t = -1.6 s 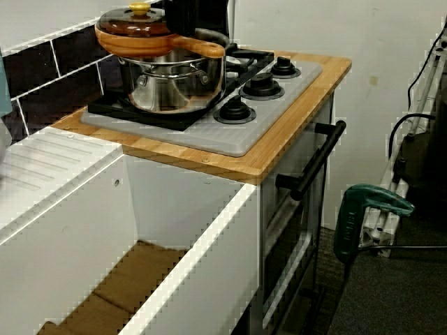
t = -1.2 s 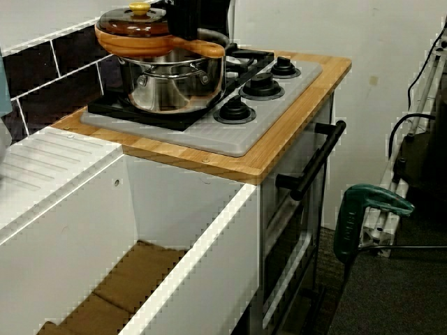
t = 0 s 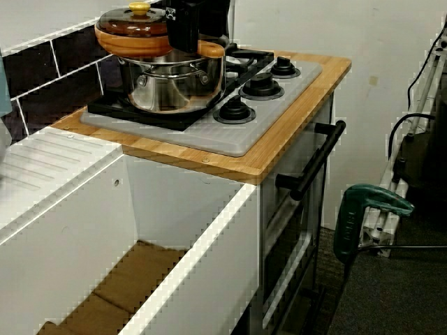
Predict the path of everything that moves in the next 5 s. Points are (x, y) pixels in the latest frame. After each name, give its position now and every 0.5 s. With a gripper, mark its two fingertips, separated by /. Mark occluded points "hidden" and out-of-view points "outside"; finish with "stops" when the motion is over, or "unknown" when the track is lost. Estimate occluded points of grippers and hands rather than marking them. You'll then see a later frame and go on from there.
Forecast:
orange pan with handle: (150, 42) (150, 42) (150, 42) (150, 42) (151, 31) (162, 6) hidden hidden hidden hidden (217, 37)
glass lid with yellow knob: (138, 21) (138, 21) (138, 21) (138, 21) (137, 13) hidden hidden hidden hidden hidden (213, 20)
black robot gripper: (184, 51)/(212, 38) (183, 54)/(207, 41) (181, 56)/(202, 44) (180, 59)/(197, 47) (181, 47)/(197, 35) (190, 18)/(203, 8) outside outside outside outside (233, 54)/(251, 48)

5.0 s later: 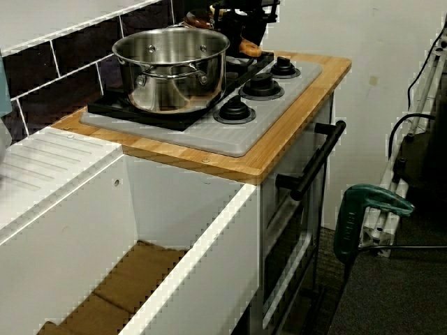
orange pan with handle: (217, 37) (215, 45) (213, 52) stops
glass lid with yellow knob: (213, 20) (212, 27) (210, 35) stops
stainless steel pot: (172, 70) (171, 71) (170, 72) (170, 73) (170, 73) (170, 73) (170, 73) (170, 73) (170, 73) (170, 73) (163, 66)
black robot gripper: (233, 54)/(251, 48) (227, 51)/(252, 48) (220, 47)/(254, 47) (217, 36)/(254, 36) (217, 20)/(255, 19) (207, 12)/(245, 11) (197, 4)/(236, 3) (199, 23)/(234, 22) (200, 42)/(233, 41) (202, 60)/(231, 60) (197, 56)/(218, 54)

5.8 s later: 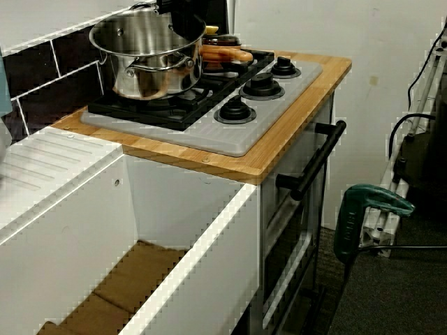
black robot gripper: (186, 39)/(194, 36) (185, 38)/(200, 34) (184, 37)/(206, 31) (183, 36)/(212, 28) (189, 27)/(222, 21) (198, 16)/(233, 13) (207, 5)/(245, 4) (203, 1)/(241, 2) (189, 3)/(228, 3) (191, 15)/(225, 15) (193, 28)/(222, 27)

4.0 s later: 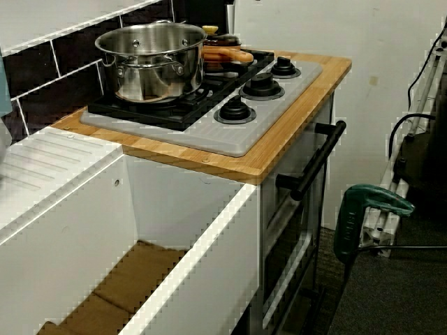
orange pan with handle: (212, 55) (212, 55) (212, 55) (212, 55) (212, 55) (213, 55) (219, 56) (224, 58) (229, 60) stops
glass lid with yellow knob: (210, 38) (210, 38) (210, 38) (210, 39) (210, 39) (211, 39) (216, 41) (220, 42) (223, 44) stops
black robot gripper: (189, 3)/(228, 3) (191, 15)/(225, 15) (193, 28)/(222, 27) (195, 35)/(220, 33) (199, 37)/(217, 36) (201, 40)/(215, 38) (203, 40)/(216, 38) (203, 39)/(218, 37) (199, 34)/(222, 32) (201, 26)/(230, 24) (206, 15)/(240, 14)

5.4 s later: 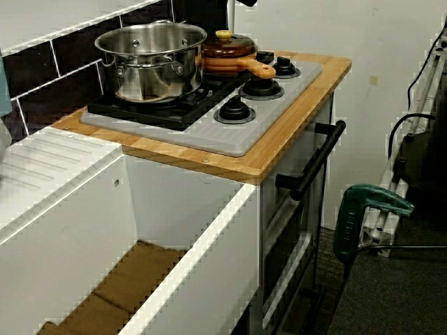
glass lid with yellow knob: (223, 45) (223, 45) (223, 45) (224, 45) (224, 45) (224, 45) (223, 45) (220, 38) (217, 27) (217, 15) (209, 10)
black robot gripper: (210, 7)/(248, 6) (211, 14)/(248, 13) (212, 21)/(248, 20) (213, 27)/(246, 26) (212, 33)/(241, 31) (212, 38)/(237, 36) (214, 40)/(233, 37) (213, 33)/(229, 29) (210, 21)/(226, 17) (210, 10)/(227, 6) outside

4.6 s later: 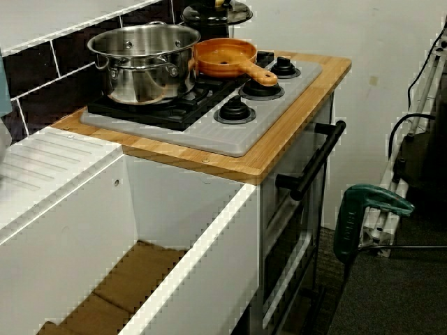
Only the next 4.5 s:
glass lid with yellow knob: (217, 13) (207, 9) (197, 6) (186, 4) (175, 9) (164, 14) (159, 17) (157, 19) (155, 20) (153, 20)
black robot gripper: (210, 8)/(227, 4) outside outside outside outside (154, 9)/(171, 5) (151, 10)/(170, 7) (146, 12)/(168, 8) (140, 14)/(169, 9) (135, 15)/(170, 9)

